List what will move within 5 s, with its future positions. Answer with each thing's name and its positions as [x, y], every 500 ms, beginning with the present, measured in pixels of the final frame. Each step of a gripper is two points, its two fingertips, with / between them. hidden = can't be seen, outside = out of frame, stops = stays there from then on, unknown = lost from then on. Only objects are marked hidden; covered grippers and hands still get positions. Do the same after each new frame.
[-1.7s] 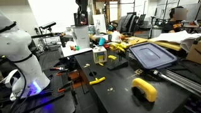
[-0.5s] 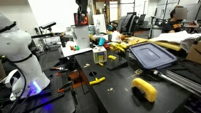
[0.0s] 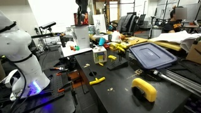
gripper: [83, 22]/[79, 24] [83, 22]/[79, 24] [83, 23]/[79, 26] [84, 28]/[80, 30] [84, 34]/[81, 34] [83, 38]/[82, 36] [89, 40]/[89, 38] [92, 41]/[94, 39] [92, 41]/[94, 39] [92, 41]/[94, 39] [96, 43]/[98, 41]

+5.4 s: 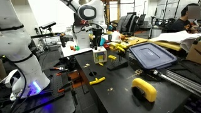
gripper: [96, 50]/[99, 46] [95, 53]/[99, 49] [97, 56]/[101, 52] [98, 59]/[103, 55] [97, 62]/[101, 58] [99, 65]/[105, 61] [101, 65]/[106, 61] [101, 66]/[106, 62] [101, 66]/[106, 63] [101, 67]/[106, 63] [100, 67]/[105, 64]

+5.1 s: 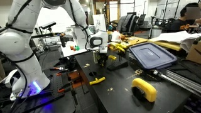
small yellow block: [101, 64] [100, 64] [98, 63] [93, 61] [88, 54] [88, 50] [90, 47] [92, 44] [95, 45] [96, 47] [96, 47]
gripper: [101, 66]/[105, 64] [102, 65]/[103, 65] [100, 65]/[101, 64] [95, 62]/[96, 62] [91, 55]/[92, 55] [91, 50]/[92, 50] [94, 46]/[94, 47] [96, 43]/[96, 43] [100, 45]/[100, 45] [101, 46]/[101, 46] [100, 47]/[99, 47]

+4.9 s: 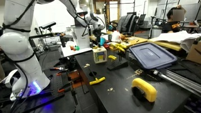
gripper: [100, 47]/[100, 47] [99, 45]/[99, 46] [102, 44]/[102, 45] [104, 45]/[103, 46] [104, 45]/[103, 46] [104, 45]/[103, 46] [103, 45]/[103, 46] [103, 48]/[102, 49] [101, 48]/[101, 49] [102, 45]/[100, 48] [100, 38]/[97, 41]

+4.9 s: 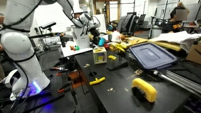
gripper: [100, 40]/[98, 44] [99, 34]/[96, 36] [98, 33]/[95, 34] [98, 34]/[95, 34] [99, 37]/[96, 37] [99, 41]/[95, 40] [100, 45]/[96, 43] [101, 47]/[96, 45] [100, 45]/[95, 43] [100, 46]/[95, 44] [105, 51]/[100, 49]

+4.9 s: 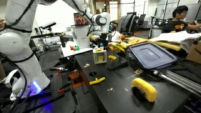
gripper: [104, 50]/[99, 48] [108, 53]/[102, 50] [108, 52]/[102, 50] [107, 52]/[102, 50] [107, 52]/[101, 49] [106, 52]/[101, 49] [106, 52]/[101, 49] [105, 52]/[101, 49] [104, 51]/[100, 48] stops

